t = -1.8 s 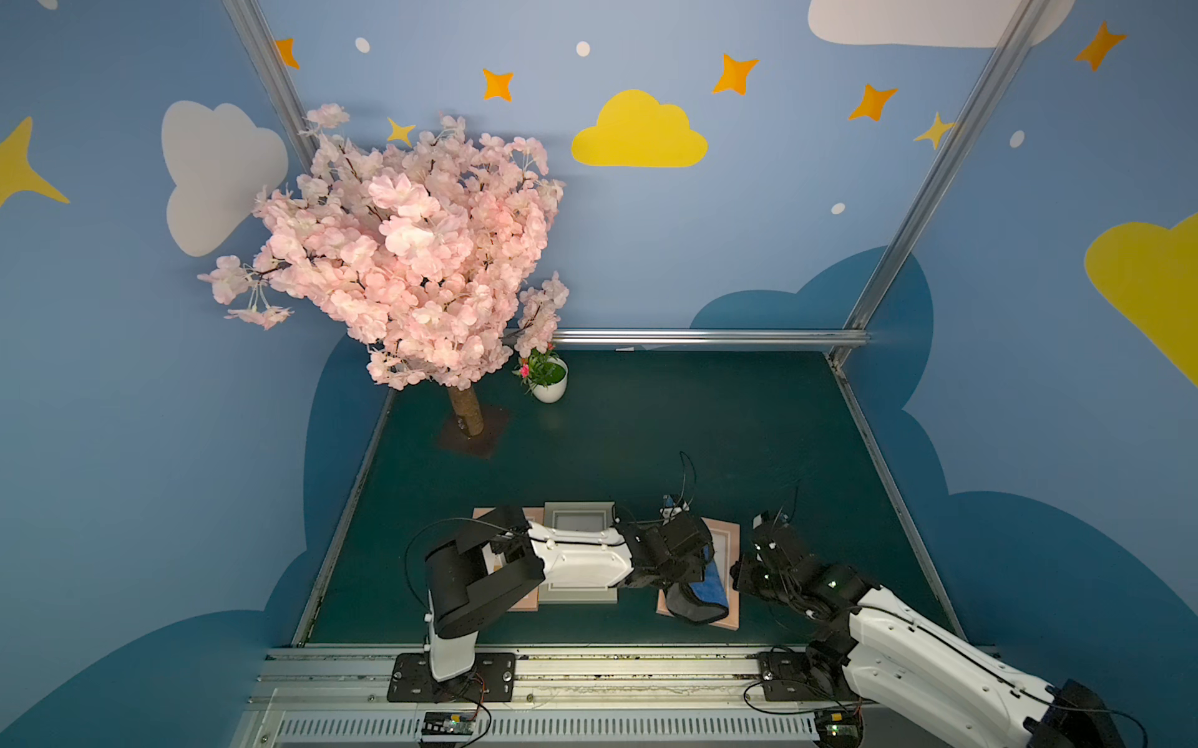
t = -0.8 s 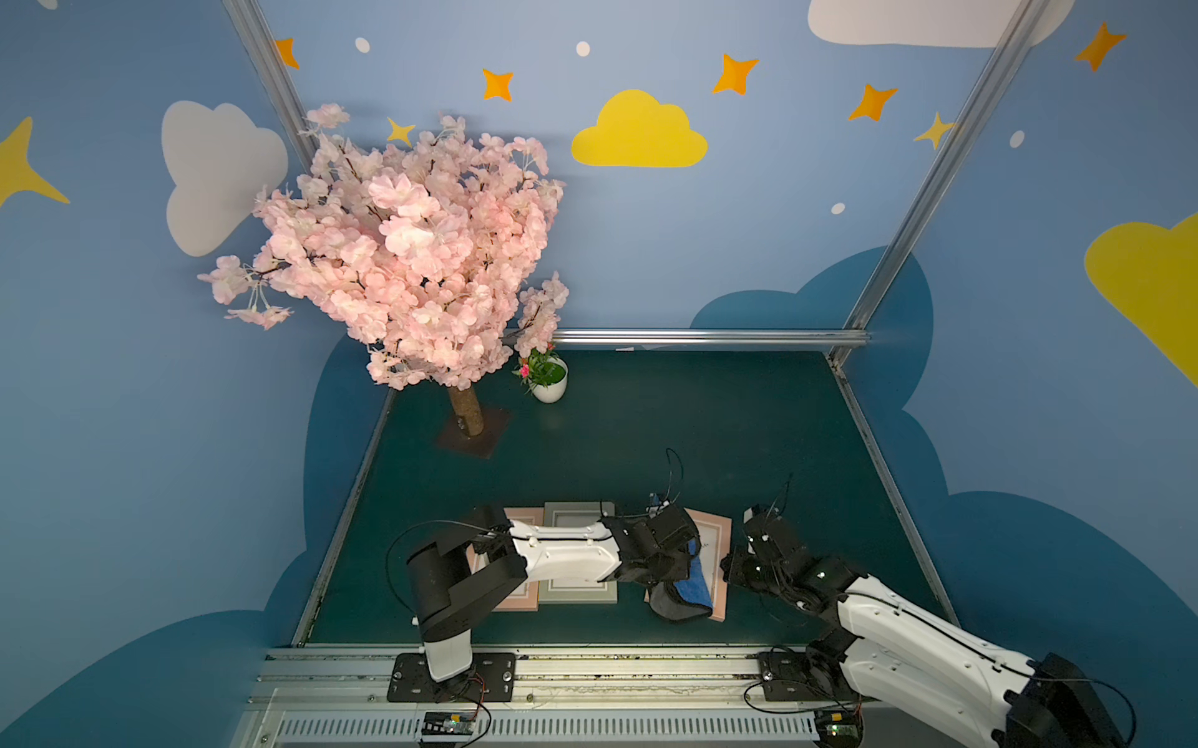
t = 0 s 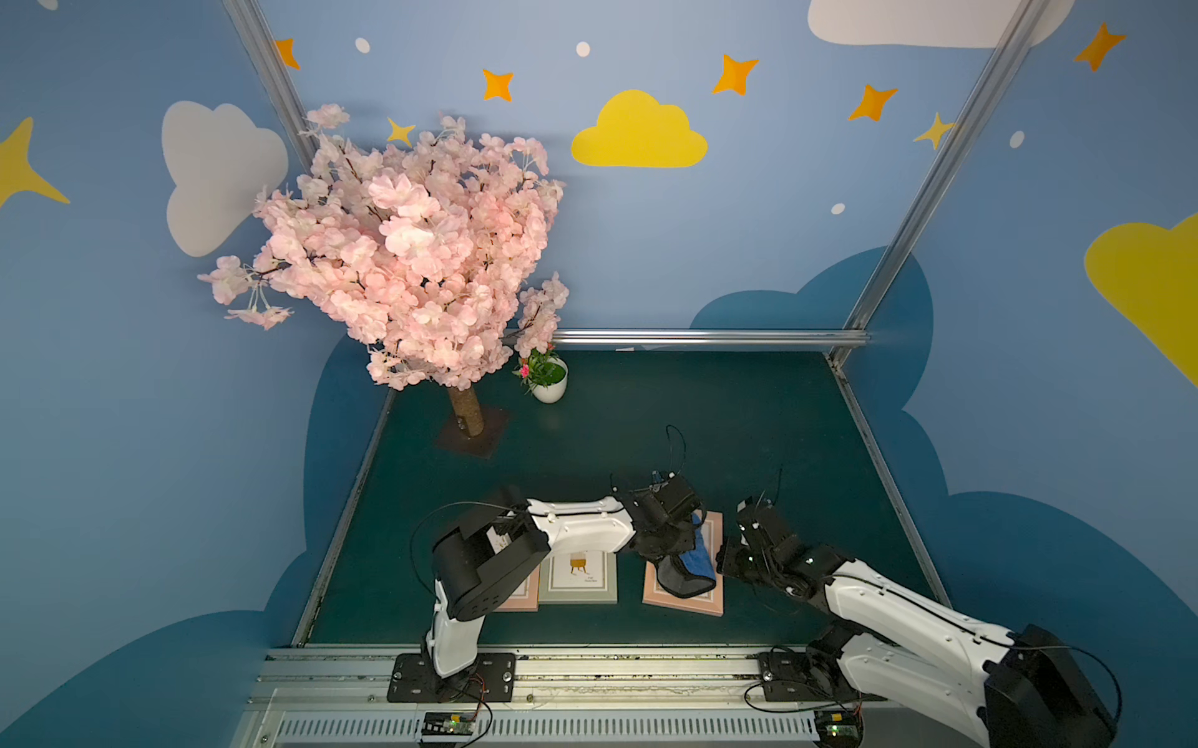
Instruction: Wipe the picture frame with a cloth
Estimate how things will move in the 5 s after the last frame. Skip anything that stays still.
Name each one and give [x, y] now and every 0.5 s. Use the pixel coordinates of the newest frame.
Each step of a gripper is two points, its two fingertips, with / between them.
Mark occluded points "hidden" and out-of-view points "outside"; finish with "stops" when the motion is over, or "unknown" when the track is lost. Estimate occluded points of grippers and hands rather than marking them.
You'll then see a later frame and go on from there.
blue and grey cloth: [685, 559] [682, 551] [672, 584] [670, 581] [675, 552] [667, 562] [668, 560] [672, 551] [677, 542] [670, 558] [661, 579]
robot's left gripper: [682, 540]/[684, 540] [681, 530]/[683, 530] [666, 571]/[668, 571] [665, 566]/[667, 566] [672, 528]/[674, 528] [666, 540]/[667, 540] [657, 570]/[659, 570] [674, 547]/[676, 547] [676, 526]/[678, 526] [669, 555]/[671, 555] [665, 571]/[667, 571]

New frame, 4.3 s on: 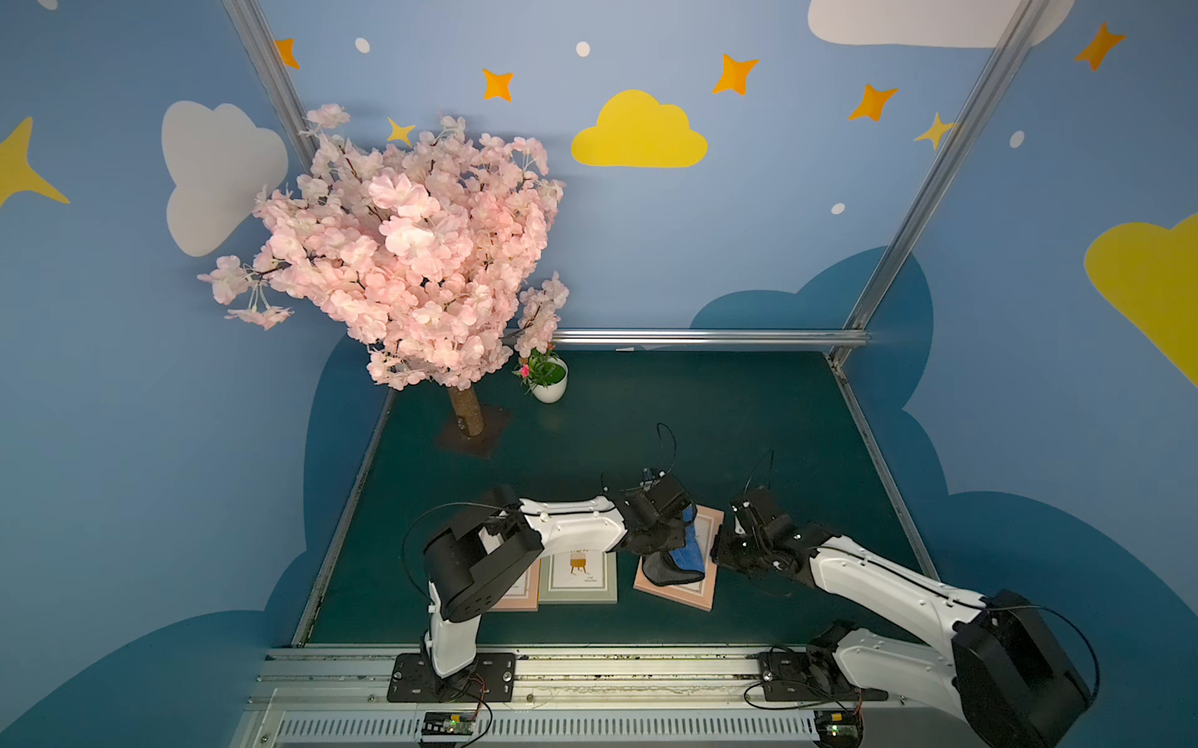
blue and grey cloth: [674, 548] [665, 569] [657, 591] [636, 563] [610, 540] [598, 532] [592, 516] [603, 475] [612, 448] [610, 451] [603, 459]
pink picture frame: [680, 554] [678, 555] [676, 557] [676, 557] [671, 555] [656, 552] stops
robot's left gripper: [672, 536]/[674, 536] [665, 571]/[667, 571] [661, 572]/[663, 572] [638, 540]/[640, 540] [611, 520]/[613, 519] [596, 514]/[598, 514] [586, 505]/[588, 505] [599, 450]/[601, 449] [605, 423]/[609, 422] [590, 434]/[613, 427] [567, 437]/[608, 424]
robot's right gripper: [713, 554]/[716, 555] [711, 553]/[716, 555] [711, 559]/[722, 564] [717, 546]/[731, 553] [706, 552]/[715, 557] [686, 548]/[693, 550] [673, 544]/[681, 547] [689, 525]/[717, 529] [717, 528]/[747, 531] [720, 529]/[756, 534] [726, 520]/[763, 525]

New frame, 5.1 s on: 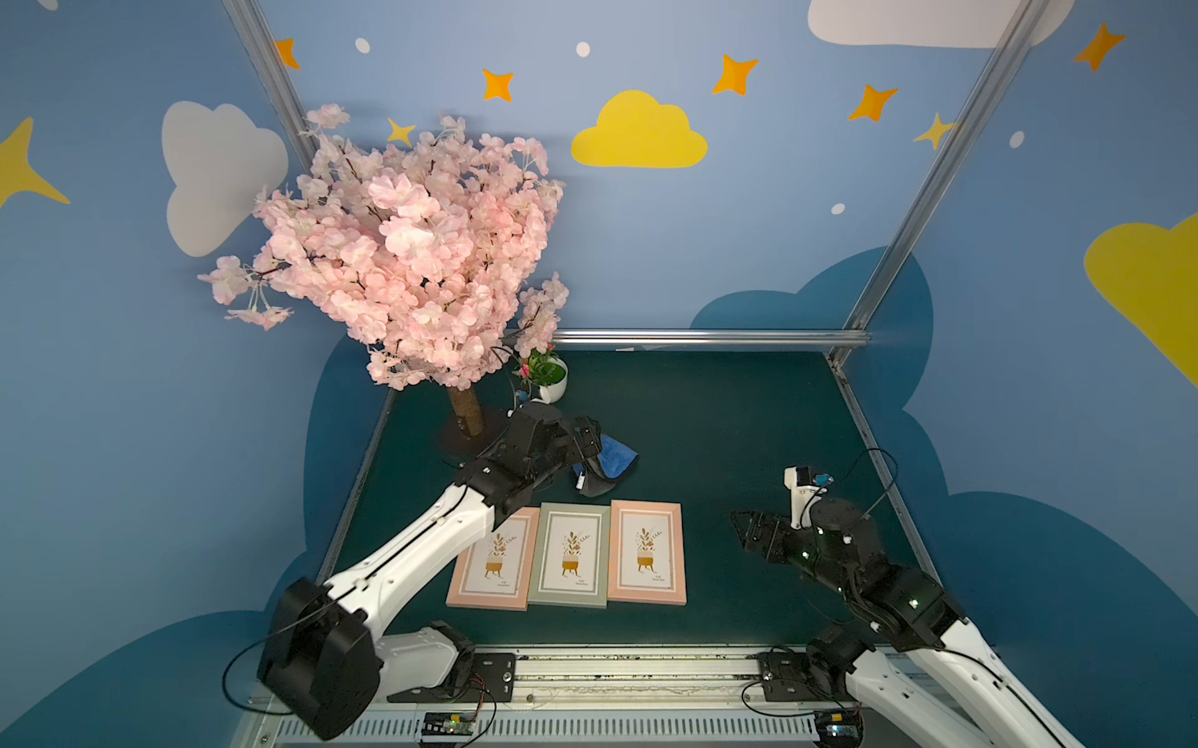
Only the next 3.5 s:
robot's left gripper: [558, 438]/[599, 426] [501, 472]/[547, 467] [444, 483]/[497, 472] [413, 476]/[460, 456] [436, 470]/[481, 460] [434, 450]/[482, 444] [447, 456]/[492, 452] [454, 455]/[498, 454]
robot's right gripper: [731, 513]/[768, 518] [756, 486]/[801, 484] [757, 463]/[810, 461] [798, 440]/[846, 450] [768, 460]/[811, 462] [764, 453]/[807, 455] stops

